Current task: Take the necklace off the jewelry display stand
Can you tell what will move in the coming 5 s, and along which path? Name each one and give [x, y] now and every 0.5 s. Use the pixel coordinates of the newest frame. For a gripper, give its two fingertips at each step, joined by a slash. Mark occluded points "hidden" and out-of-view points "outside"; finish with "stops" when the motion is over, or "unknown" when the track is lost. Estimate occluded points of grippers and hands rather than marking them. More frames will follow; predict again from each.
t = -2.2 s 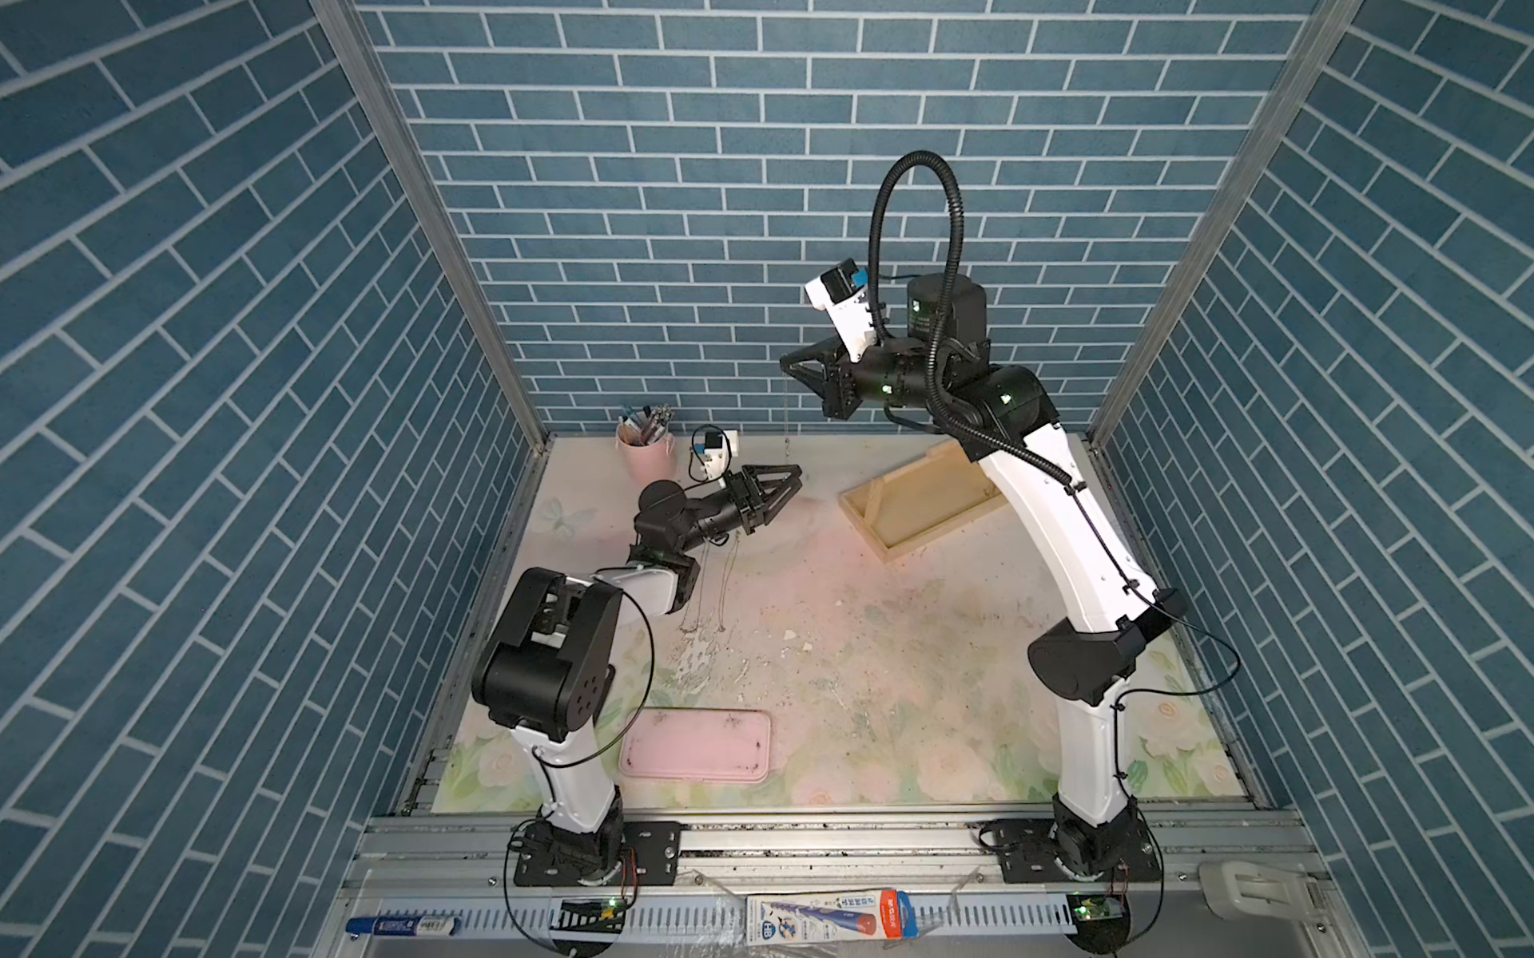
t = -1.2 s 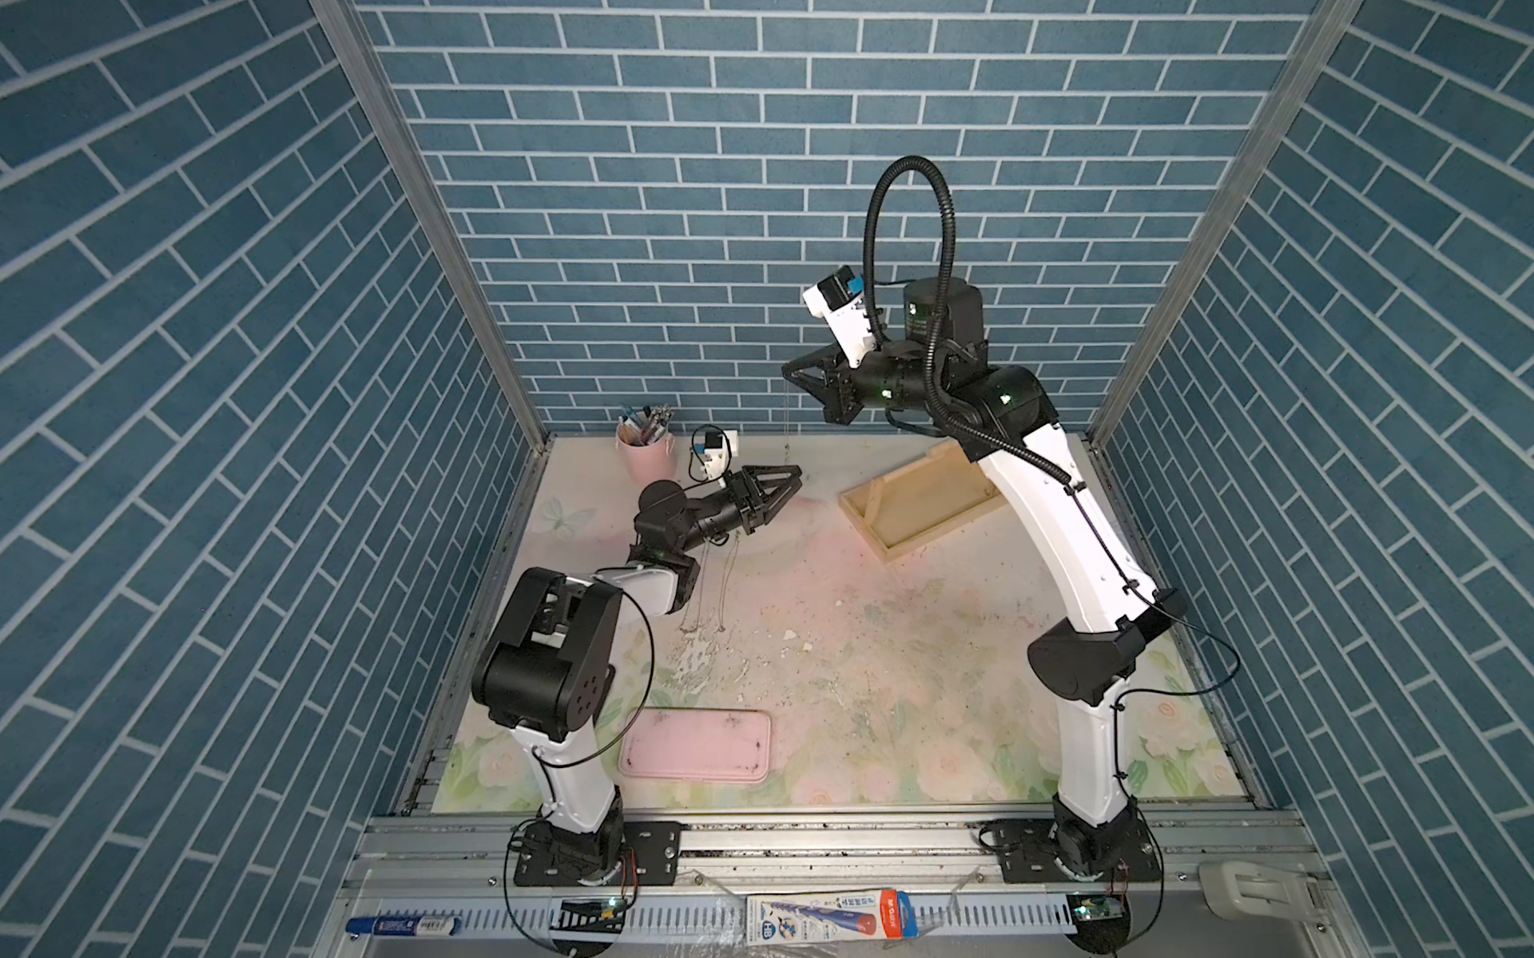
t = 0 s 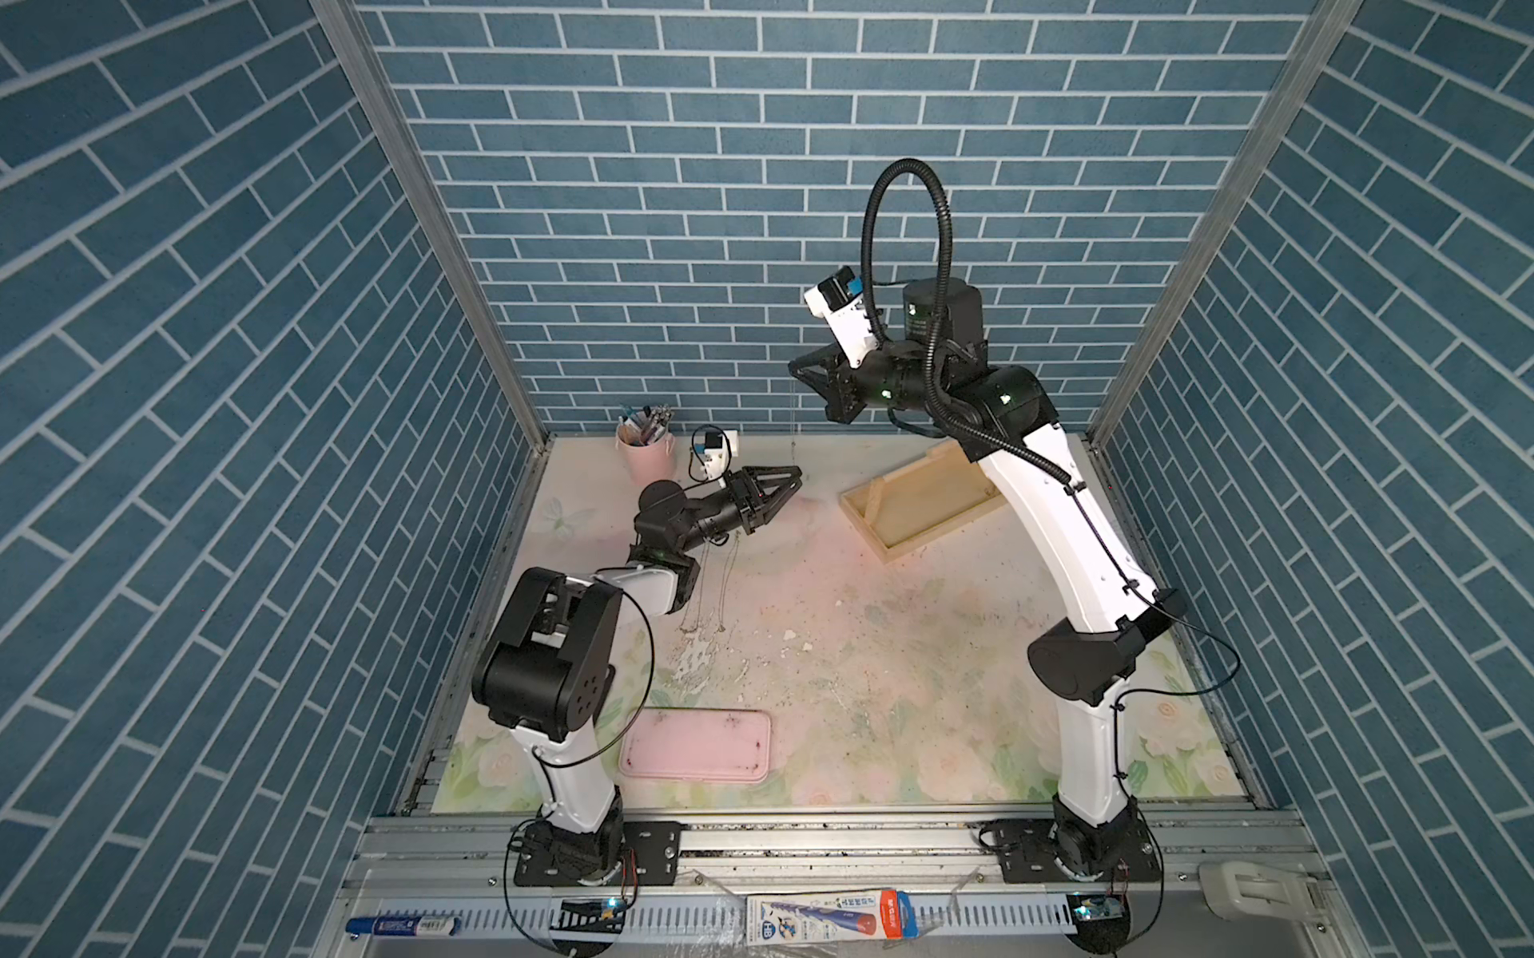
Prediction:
thin chain necklace: [793, 431] [795, 429] [794, 429] [799, 429] [801, 431] [801, 446] [803, 480] [793, 526] [776, 557] [767, 573] [761, 577]
robot's left gripper: [800, 480]/[800, 472] [800, 482]/[800, 474] [802, 482]/[802, 475] [802, 481]/[802, 476] [804, 488]/[804, 485] [808, 495]/[809, 493] [812, 530]/[813, 528] [789, 590]/[791, 588] [768, 621]/[771, 619] [759, 636]/[762, 634] [760, 639]/[763, 636]
robot's right gripper: [789, 369]/[790, 369] [796, 361]/[797, 361] [796, 364]/[796, 364] [800, 362]/[800, 362] [800, 367]/[801, 367] [798, 382]/[799, 382] [806, 417]/[807, 416] [802, 480]/[803, 479] [781, 499]/[781, 499] [768, 512]/[768, 512] [763, 528]/[764, 528]

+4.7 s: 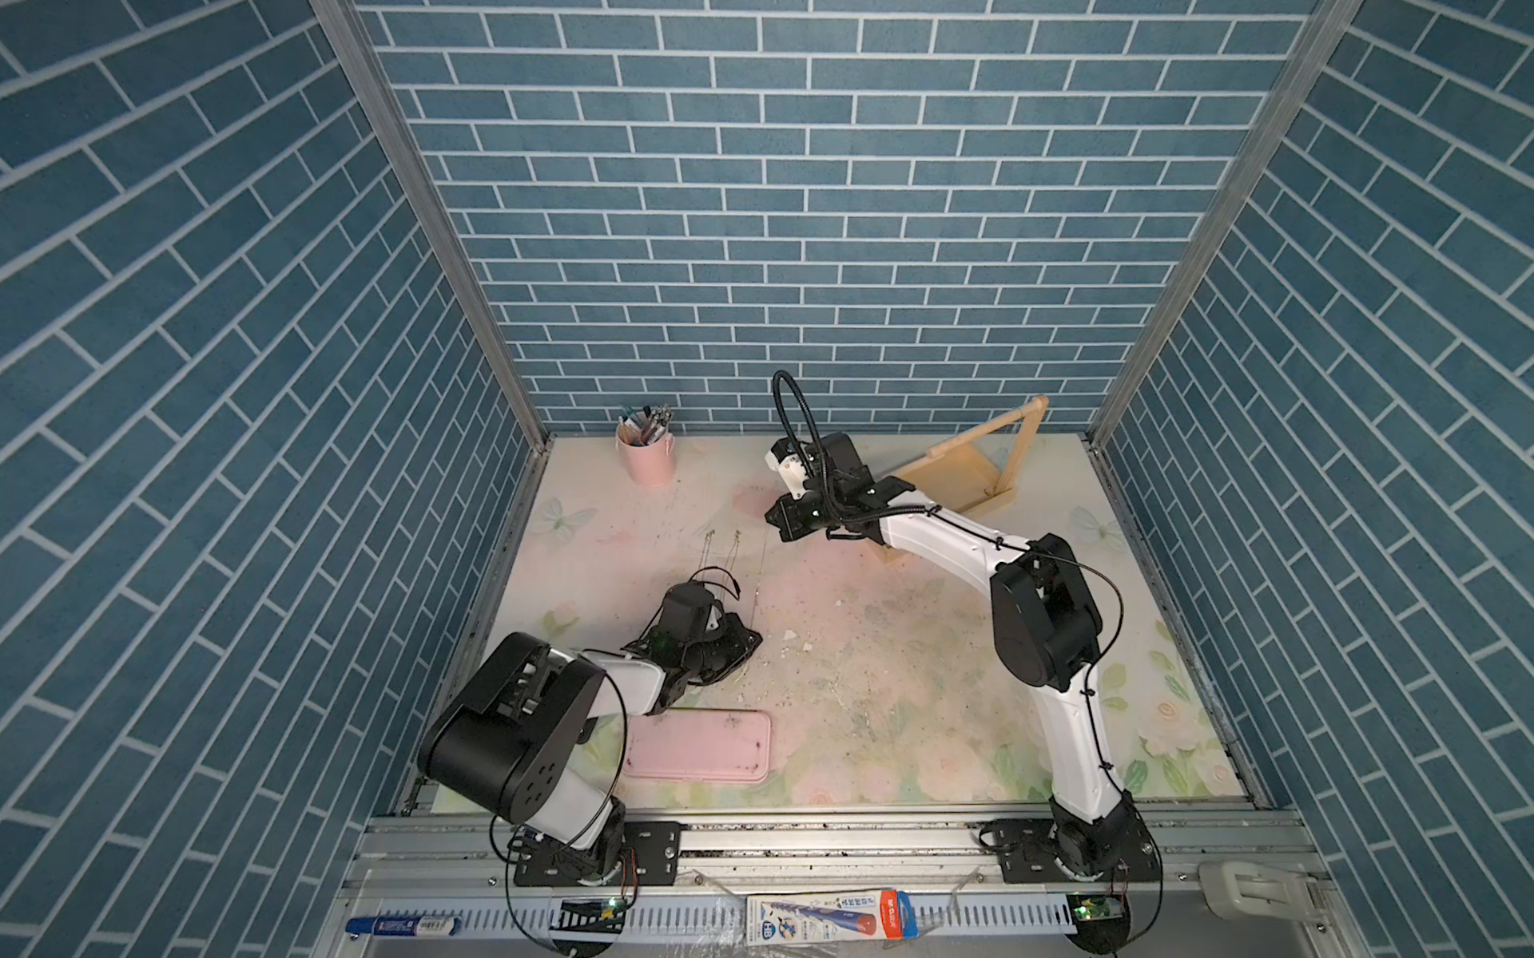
robot's left gripper: [758, 642]/[761, 639] [760, 638]/[764, 635] [759, 639]/[763, 635] [754, 638]/[760, 633] [749, 628]/[758, 620] [725, 611]/[748, 592] stops

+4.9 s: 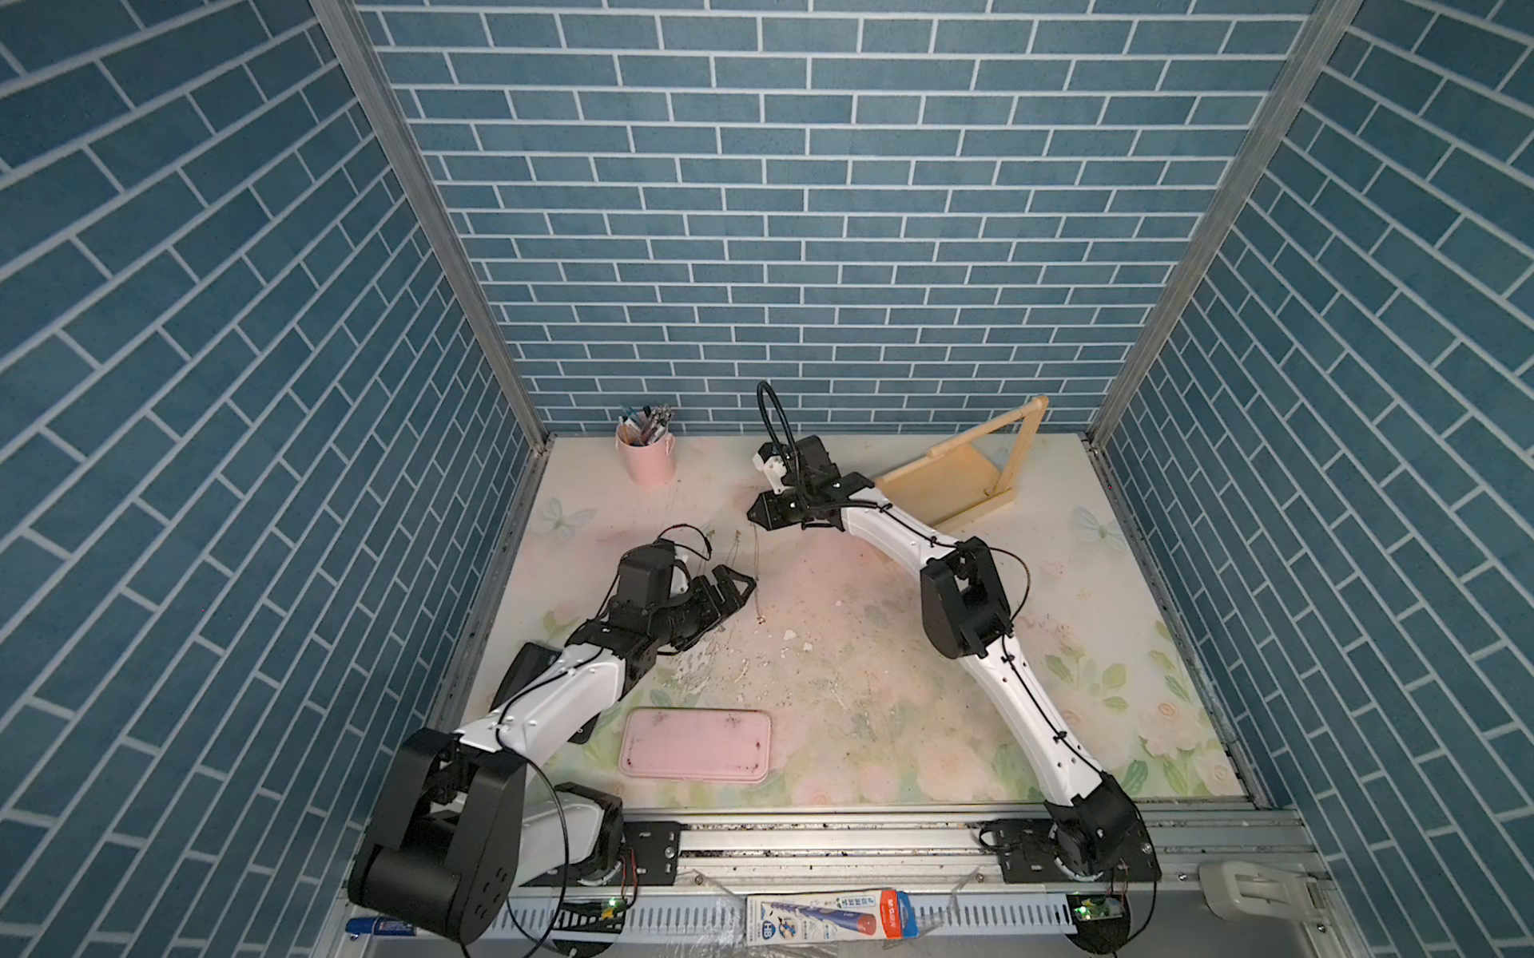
robot's left gripper: [717, 614]/[754, 584] [712, 589]/[753, 562] [706, 508]/[760, 492] [818, 458]/[878, 464] [861, 453]/[921, 468] [864, 462]/[921, 479] [863, 479]/[918, 497] stops
robot's right gripper: [747, 516]/[754, 514] [743, 512]/[765, 507] [816, 409]/[852, 400] [979, 416]/[1023, 424] [1035, 441]/[1069, 459] [1020, 444]/[1040, 456] [1013, 445]/[1024, 452] [1011, 430]/[1019, 434] [1006, 431]/[1007, 431] [999, 439]/[1000, 439] [991, 439]/[992, 440]

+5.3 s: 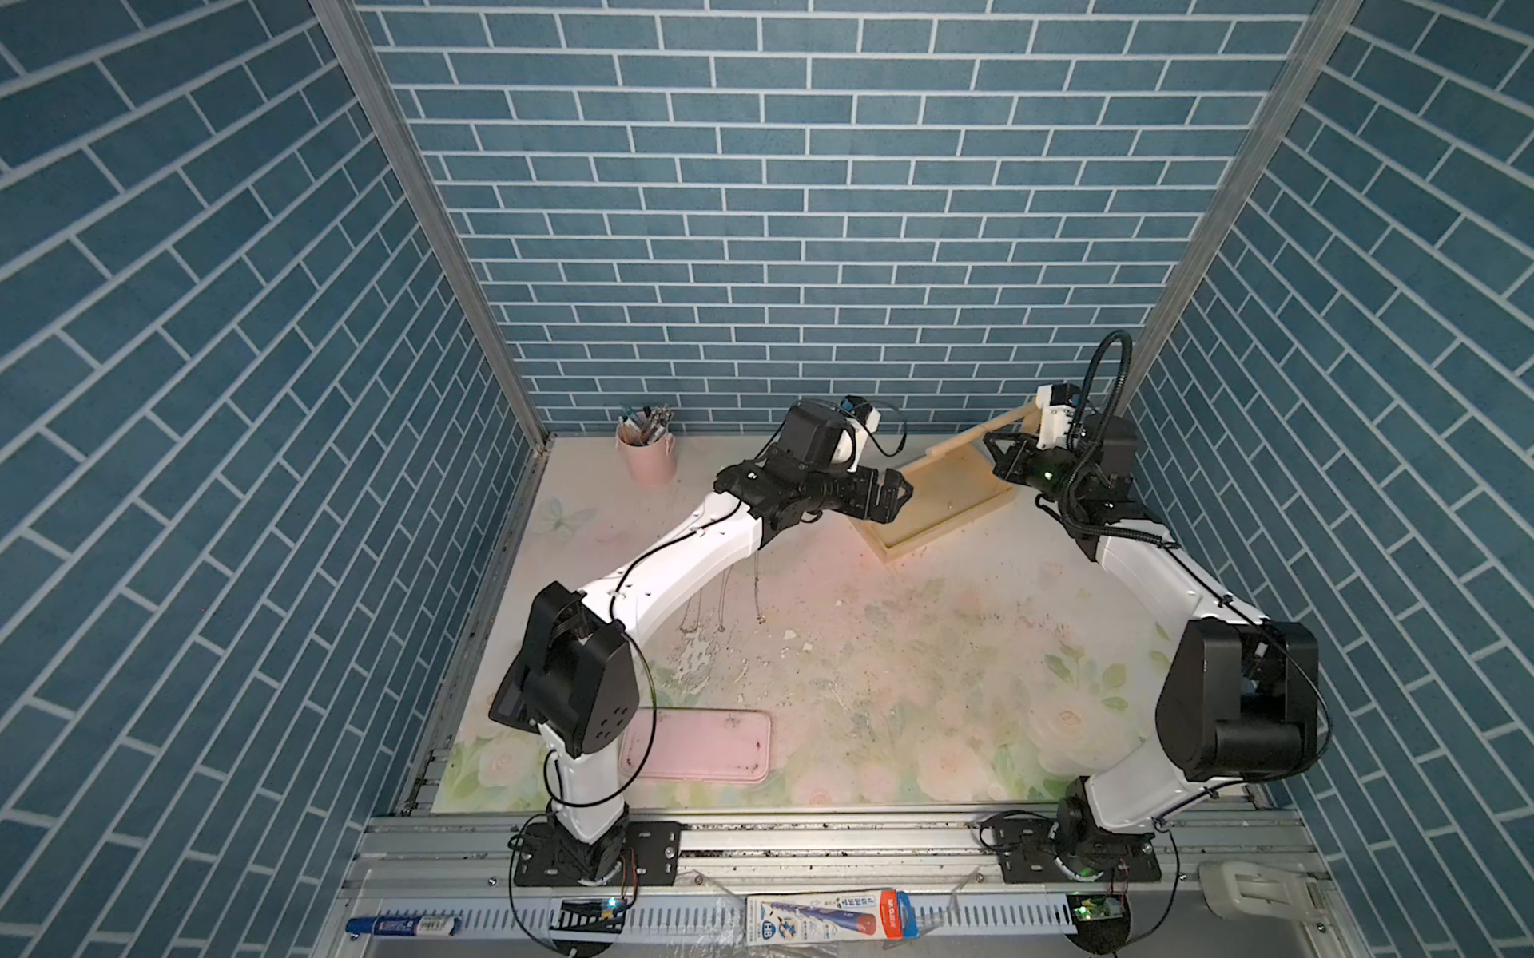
thin chain necklace: [978, 472] [975, 466] [971, 445] [961, 433] [949, 433] [932, 433] [916, 432] [899, 431] [884, 434] [869, 437] [855, 439]
robot's left gripper: [858, 477]/[910, 491] [858, 477]/[911, 491] [858, 477]/[911, 491] [858, 478]/[911, 490] [857, 480]/[910, 493] [854, 489]/[907, 500] [842, 482]/[895, 489] [833, 495]/[877, 496] [835, 486]/[869, 487] [846, 492]/[874, 495] [852, 488]/[874, 491]
robot's right gripper: [987, 437]/[987, 437] [987, 431]/[987, 432] [985, 399]/[986, 399] [976, 388]/[976, 388] [959, 386]/[960, 386] [942, 382]/[942, 382] [929, 376]/[930, 376] [908, 378]/[908, 378] [889, 379]/[889, 378] [879, 378]/[879, 378] [857, 388]/[858, 387]

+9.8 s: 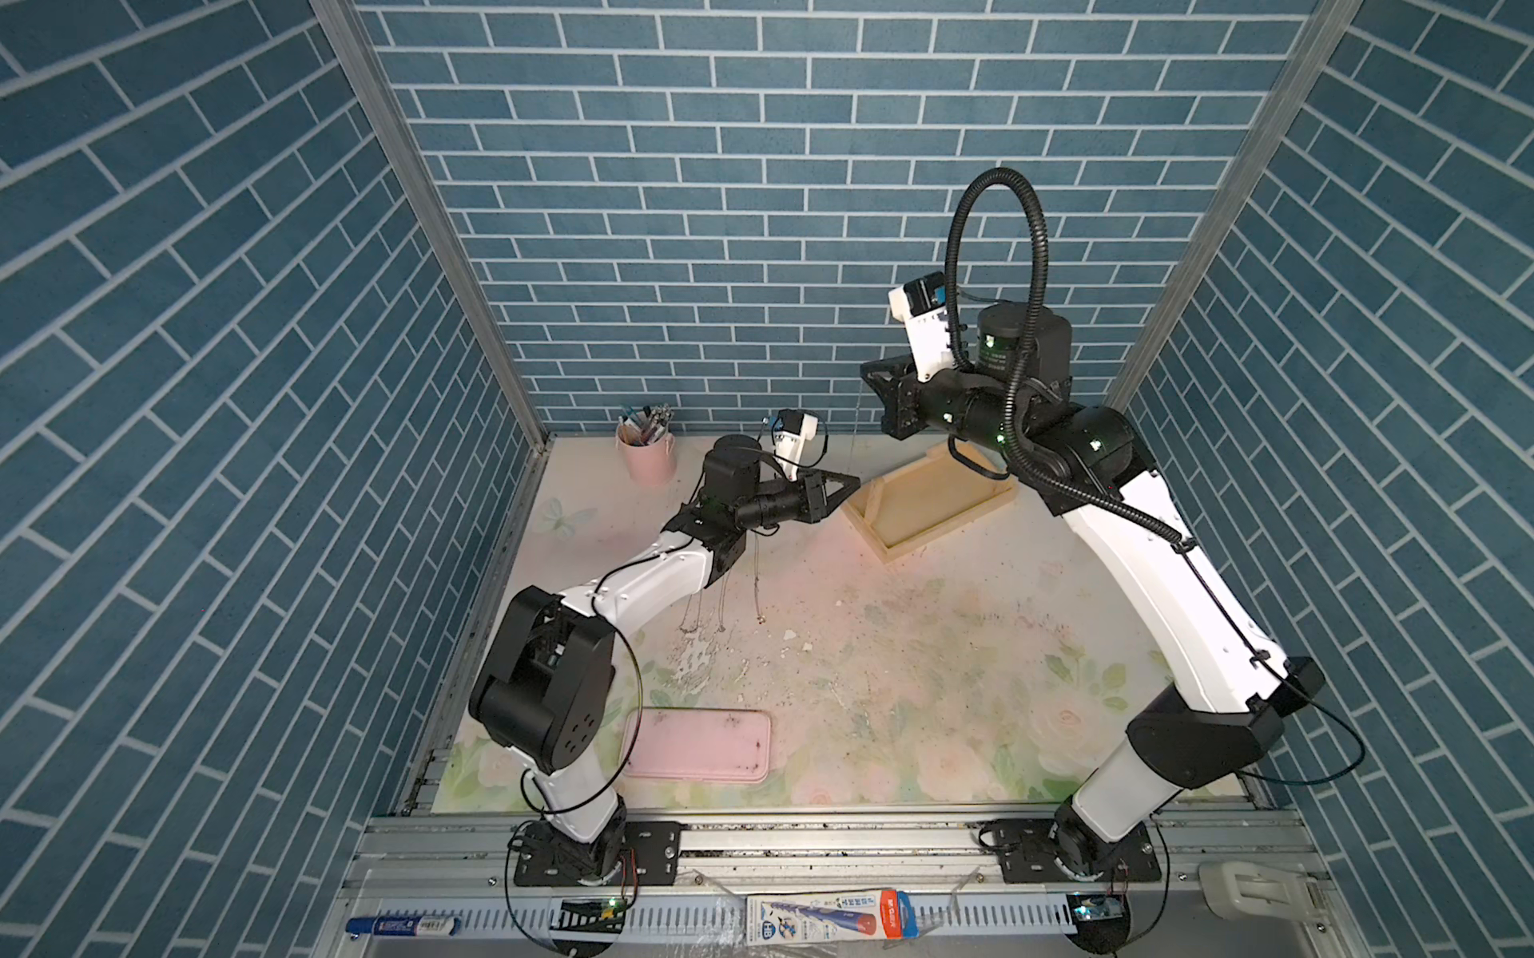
thin chain necklace: [856, 433] [856, 433] [858, 439] [866, 470] [858, 507] [842, 528] [822, 547] [804, 564] stops
robot's left gripper: [854, 482]/[859, 482] [855, 482]/[858, 482] [856, 481]/[858, 481] [877, 516]/[878, 516] [856, 563]/[857, 563] [839, 600]/[840, 600] [826, 613]/[827, 613] [801, 629]/[802, 629] stops
robot's right gripper: [862, 371]/[862, 371] [862, 372]/[863, 372] [863, 373]/[864, 373] [871, 409]/[872, 408] [870, 448]/[871, 448] [854, 462]/[855, 462] [829, 482]/[829, 482] [815, 497]/[815, 497] [802, 497]/[803, 497] stops

